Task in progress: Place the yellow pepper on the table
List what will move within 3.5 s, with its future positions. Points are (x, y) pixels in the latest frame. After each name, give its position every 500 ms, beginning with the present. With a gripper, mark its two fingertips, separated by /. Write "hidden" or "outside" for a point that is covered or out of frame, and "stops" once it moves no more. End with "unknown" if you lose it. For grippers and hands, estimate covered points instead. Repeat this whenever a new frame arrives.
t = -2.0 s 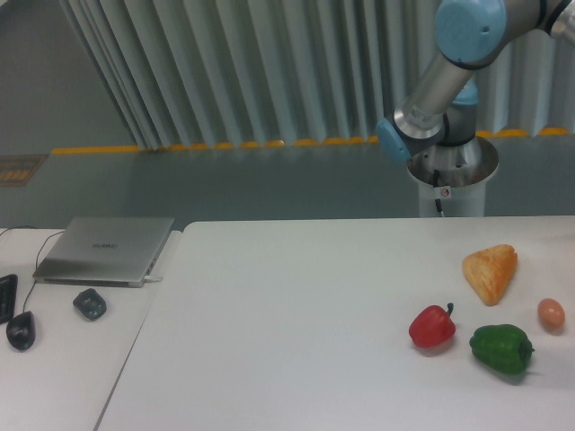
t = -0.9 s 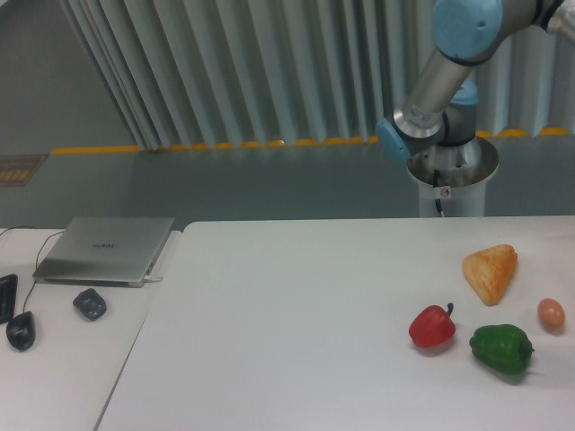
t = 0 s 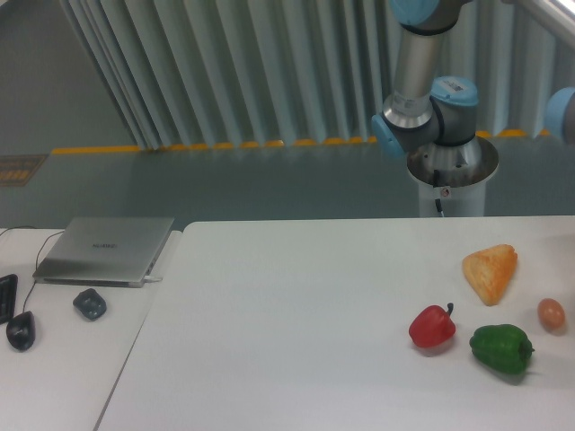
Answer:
yellow bell pepper: hidden (573, 341) (572, 356) (571, 364) stops
gripper: outside outside outside outside/(573, 331) outside/(573, 316) outside outside outside

